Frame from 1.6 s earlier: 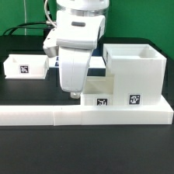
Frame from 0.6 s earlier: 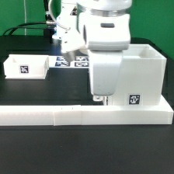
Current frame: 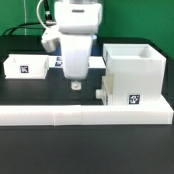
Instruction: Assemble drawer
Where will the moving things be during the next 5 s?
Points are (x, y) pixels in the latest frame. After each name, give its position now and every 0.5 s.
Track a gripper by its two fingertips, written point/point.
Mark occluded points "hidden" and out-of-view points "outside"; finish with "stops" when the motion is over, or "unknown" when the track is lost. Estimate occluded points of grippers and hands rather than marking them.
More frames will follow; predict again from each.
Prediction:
gripper: (80, 90)/(80, 75) (67, 82)/(70, 72) (68, 85)/(72, 73) (62, 81)/(71, 72) (44, 70)/(65, 65) (44, 70)/(69, 66) (42, 62)/(68, 60) (30, 60)/(55, 59) (32, 61)/(57, 60) (35, 65)/(58, 65) (36, 67)/(59, 67)

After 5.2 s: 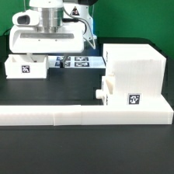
white drawer with knob: (27, 66) (27, 66) (27, 66) (29, 66) (30, 66) (39, 64) (44, 64) (48, 67) (55, 70) (61, 70) (67, 71)
gripper: (36, 68)/(58, 67) (35, 68)/(58, 67) (37, 68)/(57, 67) (45, 67)/(49, 67) (46, 67)/(48, 67) (54, 65)/(55, 65) (59, 64)/(60, 64) (60, 66)/(61, 66) (61, 67)/(61, 67) (58, 66)/(58, 65) (55, 66)/(55, 65)

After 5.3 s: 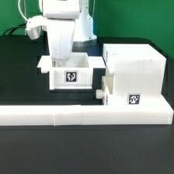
white drawer with knob: (70, 71) (71, 71) (72, 70) (79, 72) (86, 73) (90, 75) (91, 76) (92, 76) (93, 76) stops
gripper: (57, 66)/(57, 66) (59, 68)/(59, 67) (61, 68)/(61, 68) (72, 67)/(72, 67) (77, 70)/(77, 69) (78, 72)/(78, 71) (78, 74)/(78, 73) (82, 74)/(82, 73) (81, 74)/(81, 73) (83, 75)/(83, 74) (84, 75)/(84, 74)

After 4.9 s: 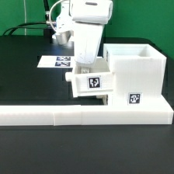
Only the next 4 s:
white drawer with knob: (94, 76) (93, 76) (93, 76) (93, 76) (93, 76) (95, 75) (112, 76) (117, 76) (127, 76)
gripper: (85, 75)/(85, 74) (84, 76)/(84, 70) (80, 66)/(82, 56) (60, 57)/(62, 47) (49, 67)/(51, 56) (62, 77)/(66, 64) (77, 80)/(80, 66) (81, 81)/(84, 67) (91, 81)/(92, 67)

